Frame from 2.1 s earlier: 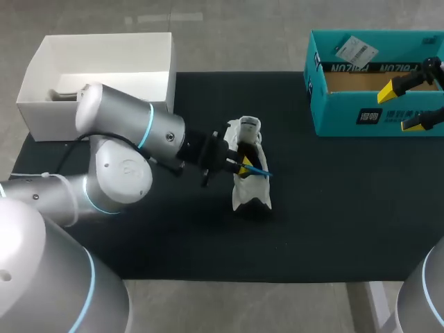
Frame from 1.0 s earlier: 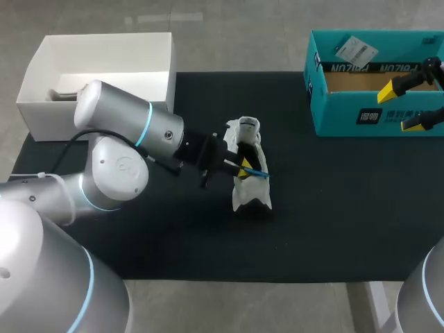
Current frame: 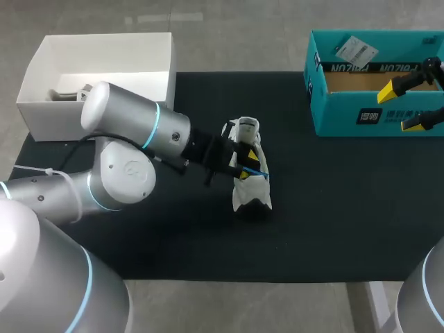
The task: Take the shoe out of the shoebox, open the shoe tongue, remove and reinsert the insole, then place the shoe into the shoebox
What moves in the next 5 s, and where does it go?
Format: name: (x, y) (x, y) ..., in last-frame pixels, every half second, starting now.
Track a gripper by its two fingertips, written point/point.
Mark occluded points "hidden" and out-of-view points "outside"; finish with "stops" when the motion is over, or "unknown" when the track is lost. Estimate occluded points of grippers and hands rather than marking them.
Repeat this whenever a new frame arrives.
left gripper: (259, 160)/(250, 176) (256, 165)/(251, 174) (255, 166)/(250, 174) (256, 162)/(248, 176) (253, 169)/(248, 176) (257, 162)/(244, 181) (253, 156)/(240, 169) (249, 153)/(237, 156) (250, 159)/(242, 161) (250, 165)/(247, 166) (251, 171)/(247, 172)

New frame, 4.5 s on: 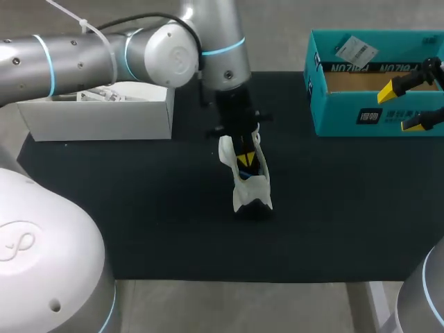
left gripper: (250, 165)/(247, 166) (251, 171)/(247, 172) (251, 177)/(247, 178) (253, 183)/(248, 185) (253, 179)/(248, 180) (253, 189)/(248, 189) (253, 193)/(248, 193) (252, 186)/(248, 187) (253, 187)/(248, 188) (253, 188)/(249, 189) (253, 193)/(249, 194)

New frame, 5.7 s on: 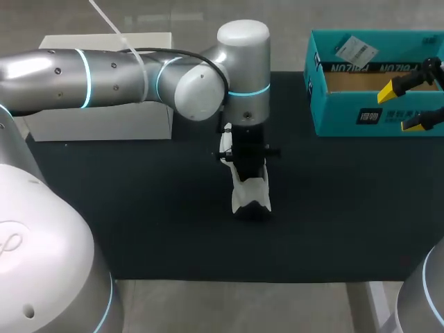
left gripper: (251, 188)/(247, 189) (255, 187)/(250, 187) (257, 176)/(253, 176) (256, 166)/(252, 166) (255, 160)/(245, 160) (262, 160)/(235, 161) (267, 153)/(229, 156) (262, 134)/(230, 138) (249, 125)/(236, 128) (245, 141)/(241, 141) (247, 151)/(243, 152)

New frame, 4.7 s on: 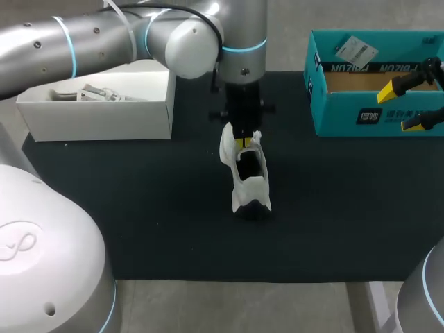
left gripper: (246, 148)/(242, 148) (248, 154)/(244, 154) (248, 152)/(244, 153) (247, 150)/(243, 151) (246, 149)/(243, 150) (246, 147)/(244, 150) (244, 145)/(244, 153) (242, 147)/(244, 169) (248, 164)/(251, 192) (252, 177)/(255, 206) (254, 188)/(256, 212)

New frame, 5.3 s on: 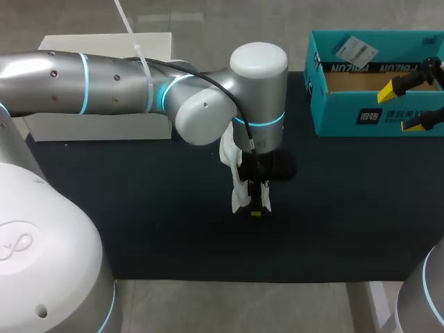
white sneaker: (247, 169) (247, 149) (248, 129) (248, 112) (244, 105) (229, 91) (211, 75) (176, 58) (141, 41) (109, 29) (81, 27)
left gripper: (255, 194)/(256, 214) (254, 176)/(255, 193) (253, 157)/(253, 173) (251, 141)/(251, 155) (248, 136)/(248, 150) (230, 122)/(229, 135) (208, 105)/(207, 119) (171, 84)/(169, 97) (133, 63)/(130, 75) (100, 49)/(96, 60) (73, 46)/(69, 56)

